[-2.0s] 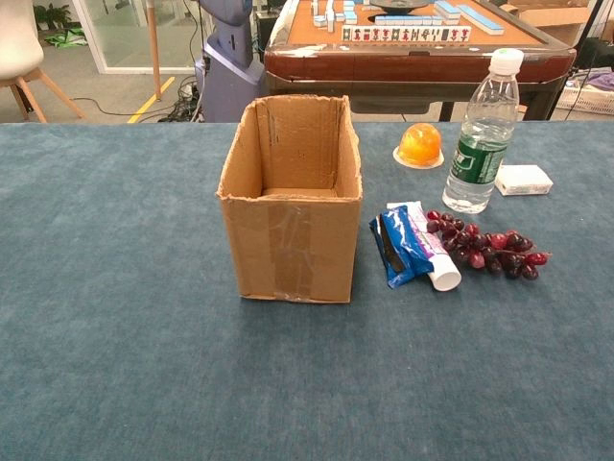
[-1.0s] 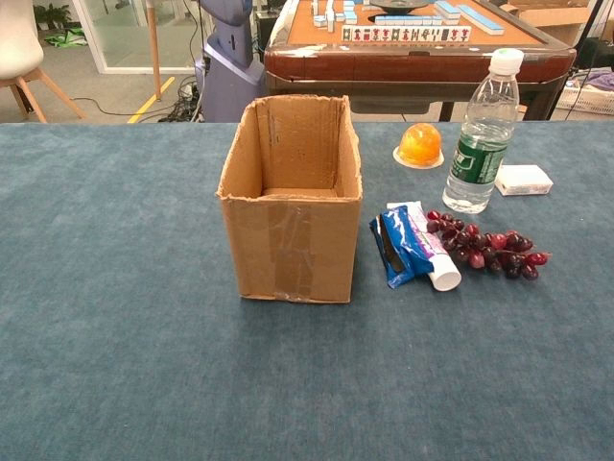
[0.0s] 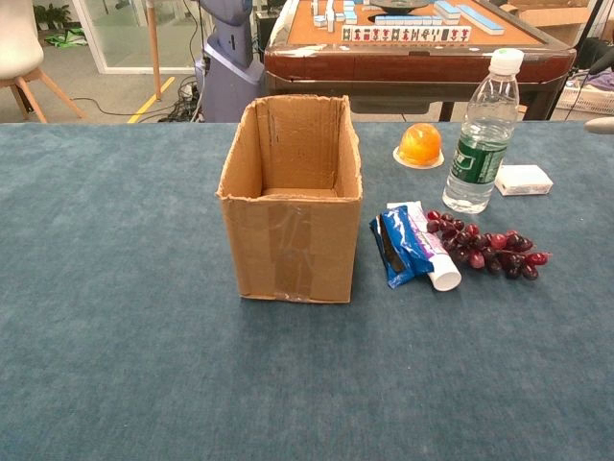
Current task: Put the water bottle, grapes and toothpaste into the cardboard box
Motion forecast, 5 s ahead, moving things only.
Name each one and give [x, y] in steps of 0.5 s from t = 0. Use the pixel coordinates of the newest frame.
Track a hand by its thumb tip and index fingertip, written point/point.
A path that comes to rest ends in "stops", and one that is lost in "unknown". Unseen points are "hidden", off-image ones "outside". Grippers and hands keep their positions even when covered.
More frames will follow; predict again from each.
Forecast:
clear water bottle with green label: [483, 135] [483, 135] [483, 135] [480, 136] [477, 137] [479, 137] [481, 125] [479, 99] [443, 43] [356, 9] [272, 65]
five-fingered robot hand: [586, 126]/[590, 72] [536, 138]/[541, 88] [511, 146]/[515, 93] [489, 159]/[491, 107] [479, 165]/[481, 116] [481, 160]/[485, 118] [485, 144]/[491, 108] [483, 116]/[489, 72] [450, 54]/[461, 23] [365, 8]/[375, 0] [279, 75]/[287, 26]

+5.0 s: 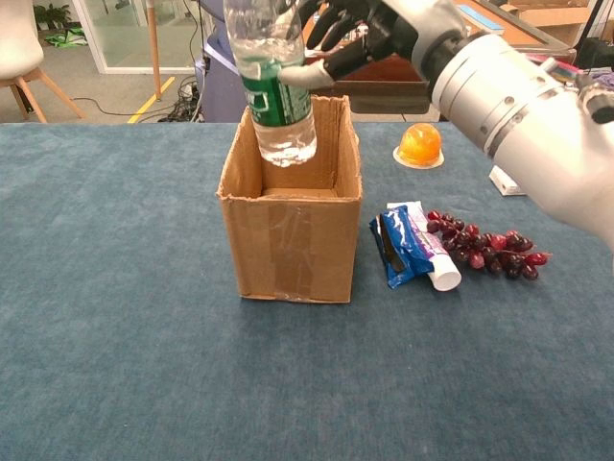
clear water bottle with green label: [272, 65] [255, 200] stops
bunch of red grapes: [485, 247] [485, 247] [485, 247] [485, 247] [485, 247] [485, 247] [483, 249] [486, 256] [493, 222] [454, 118] [379, 79]
five-fingered robot hand: [279, 75]/[287, 26] [310, 112]/[301, 19] [473, 130]/[442, 32] [551, 206]/[502, 105] [549, 255]/[502, 165] [521, 281]/[479, 202] [488, 271]/[463, 226] [482, 254]/[471, 234] [497, 205]/[488, 192] [462, 91]/[452, 78] [386, 51]/[377, 27]

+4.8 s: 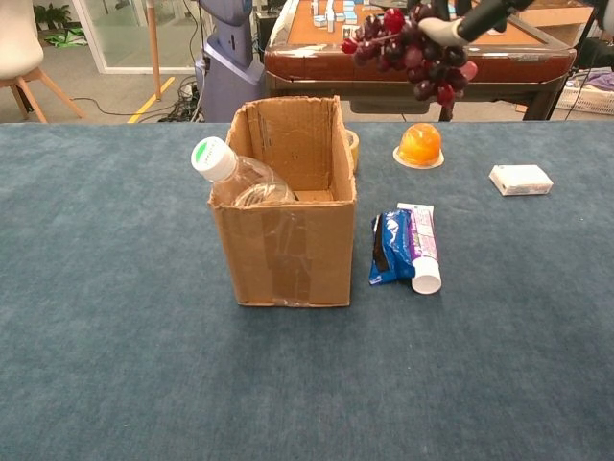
bunch of red grapes: [413, 53] [328, 118] [285, 172] [293, 188] stops
five-fingered robot hand: [420, 24]/[412, 8] [336, 92]/[326, 56] [305, 123]/[286, 61] [403, 140]/[371, 79] [492, 195]/[453, 152] [484, 249]/[444, 213] [465, 280]/[426, 246] [453, 291]/[413, 254] [460, 286]/[424, 250] [475, 274]/[441, 239] [479, 266]/[439, 230]

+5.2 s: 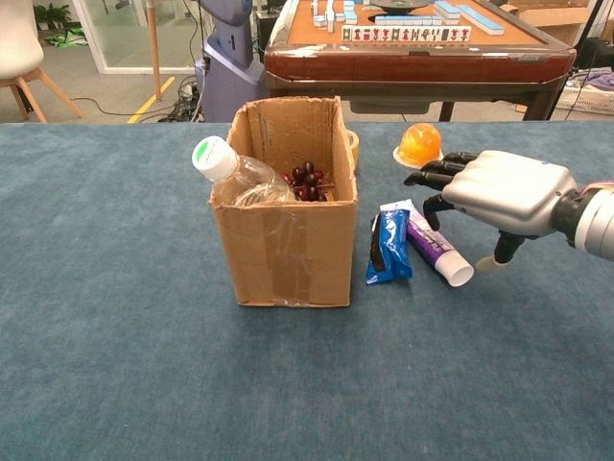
purple and white toothpaste tube: [429, 242] [425, 245] [423, 246] [423, 246] [424, 246] [428, 246] [432, 235] [451, 222] [453, 212] [453, 206] [460, 183]
blue snack packet: [389, 247] [385, 247] [378, 248] [377, 249] [373, 247] [378, 249] stops
five-fingered robot hand: [477, 265]/[436, 229] [452, 283]/[409, 246] [447, 284]/[403, 249] [451, 280]/[403, 249] [445, 285]/[399, 254] [445, 281]/[415, 257] [457, 268]/[426, 241] [477, 241]/[449, 212] [476, 223]/[455, 193] [487, 197]/[469, 165] [498, 175]/[482, 141]

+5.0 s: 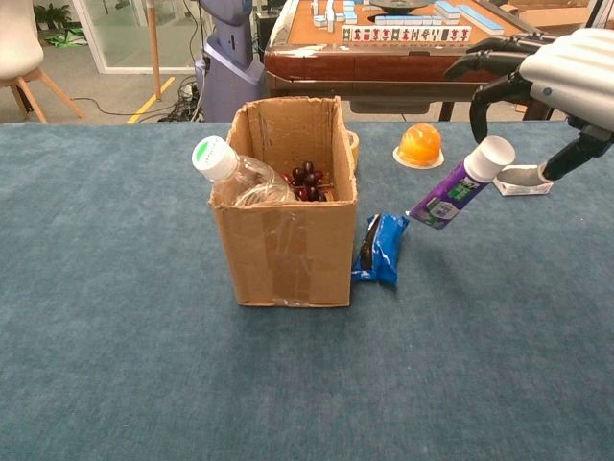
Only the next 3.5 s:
purple and white toothpaste tube: [460, 183] [459, 123] [400, 60] [338, 64] [317, 153] [302, 191] stops
five-fingered robot hand: [498, 175]/[482, 141] [501, 111]/[485, 70] [445, 39]/[430, 3] [376, 35]/[356, 8] [379, 95]/[351, 31] [448, 94]/[422, 0] outside outside

